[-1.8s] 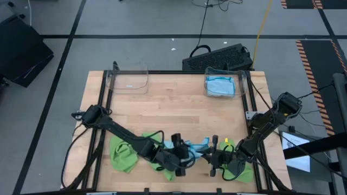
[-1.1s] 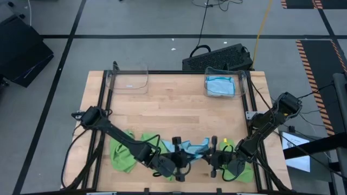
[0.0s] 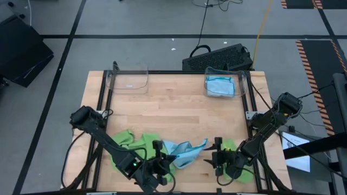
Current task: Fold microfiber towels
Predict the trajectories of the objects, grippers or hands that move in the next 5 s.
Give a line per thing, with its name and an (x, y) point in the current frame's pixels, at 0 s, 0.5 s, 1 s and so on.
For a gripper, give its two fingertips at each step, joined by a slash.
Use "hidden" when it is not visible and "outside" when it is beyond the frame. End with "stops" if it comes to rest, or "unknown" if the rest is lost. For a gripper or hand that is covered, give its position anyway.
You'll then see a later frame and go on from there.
blue microfiber towel: (183, 153) (183, 153) (181, 154) (183, 155) (185, 157) (187, 159) (183, 163) (180, 167) (181, 164) (180, 163) (180, 156)
robot's left gripper: (176, 156)/(176, 157) (176, 156)/(176, 156) (180, 162)/(180, 162) (186, 161)/(186, 162) (187, 162)/(187, 162) (186, 159)/(186, 159) (173, 174)/(173, 175) (174, 165)/(174, 165) (175, 154)/(176, 154) (175, 153)/(175, 153) (174, 151)/(174, 151)
robot's right gripper: (203, 159)/(204, 150) (204, 152)/(204, 146) (197, 155)/(196, 151) (195, 164)/(194, 156) (195, 165)/(194, 156) (196, 165)/(195, 157) (199, 169)/(197, 161) (202, 184)/(200, 176) (200, 182)/(199, 174) (200, 179)/(199, 175) (201, 165)/(201, 165)

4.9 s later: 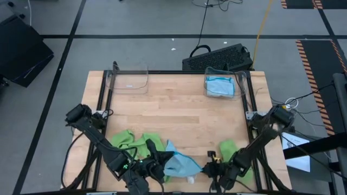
blue microfiber towel: (180, 162) (182, 131) (184, 100) (183, 89) (182, 82) (182, 109) (182, 122) (180, 129) stops
robot's left gripper: (175, 152)/(175, 152) (166, 128)/(166, 129) (156, 85)/(156, 85) (159, 72)/(159, 72) (160, 66)/(160, 66) (161, 107)/(161, 107) (156, 138)/(156, 139) (149, 149)/(149, 149) (152, 143)/(153, 143) (149, 153)/(149, 153) (154, 133)/(154, 134)
robot's right gripper: (200, 171)/(200, 171) (206, 130)/(206, 130) (220, 83)/(220, 83) (211, 74)/(211, 74) (210, 65)/(210, 65) (212, 102)/(212, 102) (213, 130)/(213, 130) (215, 145)/(215, 145) (213, 149)/(213, 149) (214, 159)/(214, 159) (207, 138)/(207, 138)

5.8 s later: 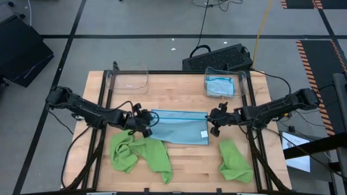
robot's left gripper: (153, 117)/(153, 118) (152, 114)/(153, 116) (151, 113)/(155, 119) (154, 130)/(154, 136) (153, 131)/(153, 139) (153, 134)/(153, 140) (154, 135)/(154, 136) (157, 135)/(157, 135) stops
robot's right gripper: (207, 120)/(207, 119) (207, 116)/(208, 114) (205, 120)/(208, 113) (200, 132)/(202, 126) (199, 133)/(199, 126) (198, 130)/(199, 124) (191, 129)/(193, 123) (167, 135)/(170, 128) (160, 137)/(162, 129) (159, 138)/(161, 131) (161, 133)/(162, 130)

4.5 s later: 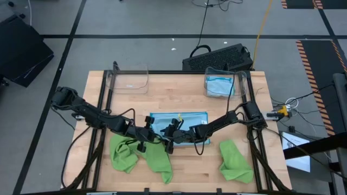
blue microfiber towel: (179, 128) (180, 128) (181, 128) (182, 128) (185, 126) (185, 126) (185, 125) (185, 125) (185, 125) (183, 125) (175, 115)
robot's left gripper: (158, 136)/(158, 136) (160, 136)/(159, 136) (158, 131)/(157, 135) (160, 129)/(160, 138) (158, 125)/(158, 134) (157, 124)/(156, 132) (156, 120)/(157, 126) (158, 121)/(159, 124) (157, 121)/(157, 121) (154, 129)/(154, 129) (152, 110)/(152, 110)
robot's right gripper: (159, 138)/(161, 131) (161, 133)/(162, 130) (166, 134)/(166, 134) (169, 129)/(169, 129) (171, 122)/(171, 121) (171, 119)/(171, 119) (171, 117)/(171, 117) (171, 118)/(171, 118) (173, 120)/(173, 120) (173, 124)/(173, 124) (175, 103)/(175, 103)

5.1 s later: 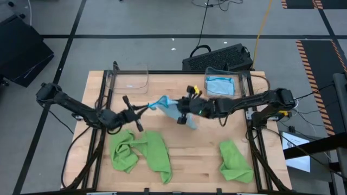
blue microfiber towel: (173, 111) (173, 122) (179, 129) (184, 136) (183, 130) (182, 118) (183, 118) (186, 136) (188, 136) (190, 137) (190, 141)
robot's left gripper: (150, 106)/(150, 106) (153, 128)/(153, 128) (161, 143)/(161, 143) (169, 150)/(169, 151) (169, 146)/(169, 146) (164, 100)/(164, 100) (162, 127)/(162, 127) (168, 150)/(168, 150) (173, 134)/(173, 134) (172, 146)/(172, 147) (171, 153)/(171, 153)
robot's right gripper: (174, 99)/(174, 98) (179, 118)/(179, 118) (187, 140)/(187, 140) (195, 148)/(195, 148) (193, 142)/(192, 142) (189, 97)/(189, 97) (189, 120)/(189, 120) (193, 143)/(193, 143) (196, 137)/(196, 137) (197, 149)/(197, 149) (203, 155)/(203, 148)

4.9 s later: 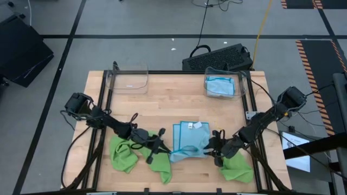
blue microfiber towel: (190, 141) (190, 141) (188, 142) (187, 144) (188, 145) (189, 151) (189, 151) (189, 151) (188, 144) (184, 120) (181, 106)
robot's left gripper: (171, 154)/(171, 154) (171, 153)/(171, 153) (167, 158)/(167, 158) (165, 164)/(165, 164) (165, 164)/(165, 164) (165, 163)/(165, 163) (165, 163)/(165, 163) (165, 163)/(165, 163) (169, 151)/(169, 152) (171, 110)/(171, 110) (171, 97)/(171, 97)
robot's right gripper: (204, 154)/(204, 149) (196, 145)/(198, 136) (193, 144)/(194, 136) (183, 150)/(183, 144) (182, 152)/(183, 146) (187, 161)/(186, 156) (187, 160)/(186, 155) (188, 159)/(187, 157) (190, 145)/(190, 145) (196, 104)/(196, 104) (195, 96)/(195, 96)

